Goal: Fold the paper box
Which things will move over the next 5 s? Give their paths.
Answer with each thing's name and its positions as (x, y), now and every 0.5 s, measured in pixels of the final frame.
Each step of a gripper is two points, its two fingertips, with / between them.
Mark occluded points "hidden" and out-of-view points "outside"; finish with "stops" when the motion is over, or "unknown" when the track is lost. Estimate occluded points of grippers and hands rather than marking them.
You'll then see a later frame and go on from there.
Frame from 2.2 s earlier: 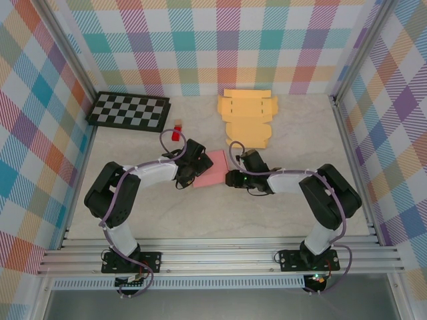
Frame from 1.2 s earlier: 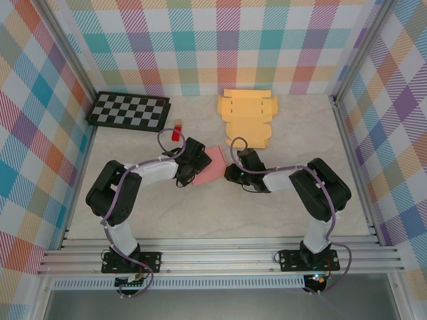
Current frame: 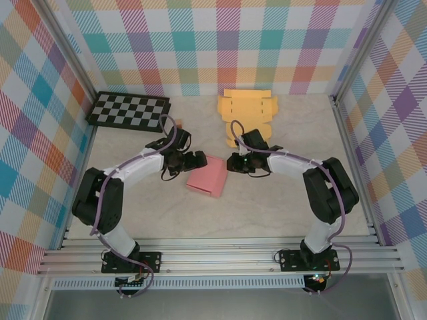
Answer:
pink paper box: (207, 176) (208, 175) (208, 173) (211, 172) (210, 175) (211, 175) (212, 175) (214, 174) (215, 174) stops
robot's left gripper: (183, 169)/(202, 163) (194, 167)/(211, 163) (201, 166)/(217, 161) (202, 165)/(219, 161) (192, 170)/(211, 163) (186, 185)/(205, 178) (194, 185)/(212, 178) (198, 185)/(216, 177) (199, 182)/(216, 174) (196, 180)/(215, 174) (202, 160)/(221, 156)
robot's right gripper: (228, 167)/(230, 167) (224, 172)/(227, 173) (221, 168)/(223, 169) (225, 169)/(229, 171) (232, 174)/(235, 175) (229, 192)/(231, 192) (220, 196)/(222, 197) (217, 194)/(219, 194) (220, 190)/(221, 191) (225, 190)/(229, 192) (244, 175)/(246, 176)

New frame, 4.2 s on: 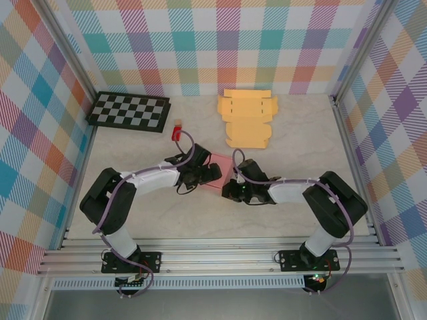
pink paper box: (216, 173) (217, 174) (218, 175) (219, 174) (218, 172) (212, 174) (206, 169) (200, 163) (195, 156) (185, 153) (181, 152)
robot's left gripper: (199, 182)/(217, 176) (194, 178)/(213, 172) (207, 159)/(225, 156) (212, 162)/(229, 159) (214, 160)/(229, 155) (213, 147)/(230, 143) (177, 166)/(195, 157) (193, 182)/(207, 173) (177, 156)/(187, 149) (162, 154)/(174, 144) (147, 134)/(163, 121)
robot's right gripper: (221, 194)/(223, 195) (238, 185)/(241, 186) (241, 171)/(242, 172) (239, 168)/(239, 168) (234, 166)/(234, 166) (232, 173)/(235, 175) (231, 163)/(240, 164) (225, 168)/(232, 168) (207, 159)/(213, 160) (191, 154)/(199, 156) (214, 138)/(225, 139)

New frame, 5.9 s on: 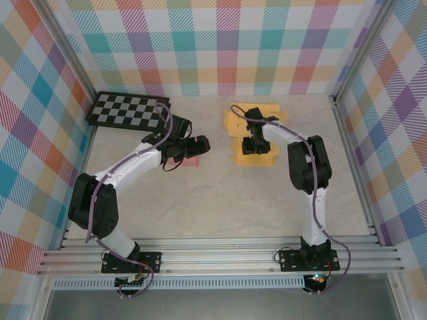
yellow cardboard box blank: (256, 133) (254, 173) (257, 180) (252, 172) (246, 174) (239, 177) (232, 181) (234, 180) (237, 179) (238, 185) (239, 192)
robot's left gripper: (188, 154)/(206, 147) (204, 158)/(222, 155) (219, 163)/(234, 162) (224, 159)/(224, 159) (202, 167)/(202, 167) (200, 167)/(200, 167) (198, 165)/(198, 165) (182, 158)/(198, 166) (174, 155)/(189, 162) (185, 159)/(198, 166) (204, 158)/(214, 168)
robot's right gripper: (247, 153)/(257, 153) (246, 194)/(257, 193) (247, 201)/(258, 201) (248, 156)/(261, 153) (248, 149)/(251, 134) (246, 154)/(246, 141) (248, 153)/(248, 148) (254, 150)/(254, 149) (256, 151)/(256, 150) (246, 164)/(246, 164) (244, 161)/(244, 161)

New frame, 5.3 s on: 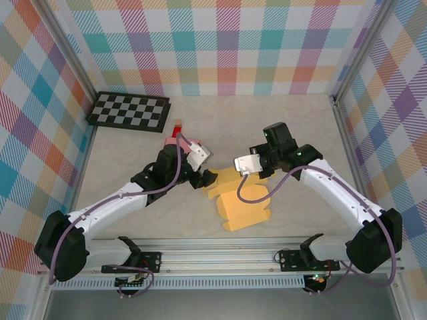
yellow cardboard box blank: (240, 196) (240, 197) (240, 198) (237, 197) (240, 185) (237, 182) (236, 182) (238, 187) (239, 195) (243, 194) (247, 197)
robot's left gripper: (208, 161)/(218, 172) (212, 165)/(220, 179) (218, 166)/(224, 181) (221, 164)/(225, 173) (194, 175)/(206, 178) (202, 176)/(216, 177) (215, 166)/(222, 167) (225, 176)/(233, 175) (210, 170)/(220, 172) (182, 173)/(194, 176) (198, 180)/(208, 186)
robot's right gripper: (245, 163)/(245, 163) (247, 166)/(247, 166) (245, 165)/(245, 164) (246, 163)/(246, 162) (252, 156)/(252, 156) (251, 156)/(251, 156) (251, 158)/(251, 157) (252, 163)/(252, 163) (254, 167)/(254, 166) (248, 167)/(248, 167) (248, 168)/(248, 168)

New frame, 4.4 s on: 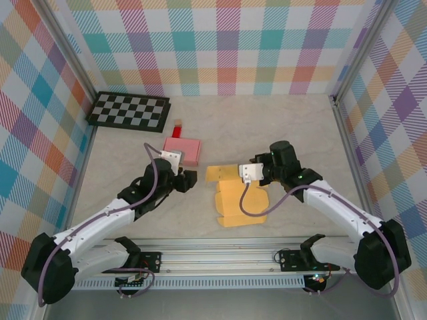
yellow cardboard box blank: (242, 193) (246, 196) (250, 200) (252, 203) (252, 203) (253, 203) (248, 193) (233, 168) (230, 174) stops
robot's left gripper: (182, 169)/(195, 172) (194, 178)/(205, 183) (209, 190)/(216, 196) (208, 183)/(218, 192) (199, 190)/(209, 195) (217, 184)/(225, 189) (217, 187)/(225, 193) (183, 155)/(197, 160) (185, 168)/(197, 172) (198, 165)/(206, 171) (182, 155)/(192, 159)
robot's right gripper: (249, 164)/(249, 164) (248, 167)/(248, 167) (248, 168)/(248, 168) (250, 171)/(250, 171) (250, 171)/(250, 171) (250, 171)/(250, 171) (250, 166)/(250, 166) (241, 145)/(241, 144) (235, 152)/(235, 152) stops

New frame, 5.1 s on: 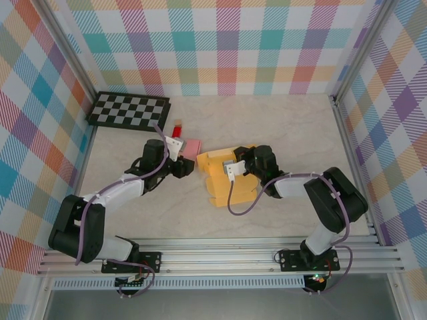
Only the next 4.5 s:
yellow cardboard box blank: (231, 174) (231, 174) (232, 175) (233, 177) (234, 180) (234, 180) (234, 180) (235, 181) stops
robot's left gripper: (183, 157)/(193, 162) (187, 159)/(196, 164) (200, 162)/(208, 169) (206, 163)/(213, 169) (195, 168)/(204, 175) (188, 175)/(197, 179) (197, 171)/(205, 174) (206, 171)/(213, 174) (209, 171)/(216, 175) (212, 174)/(219, 177)

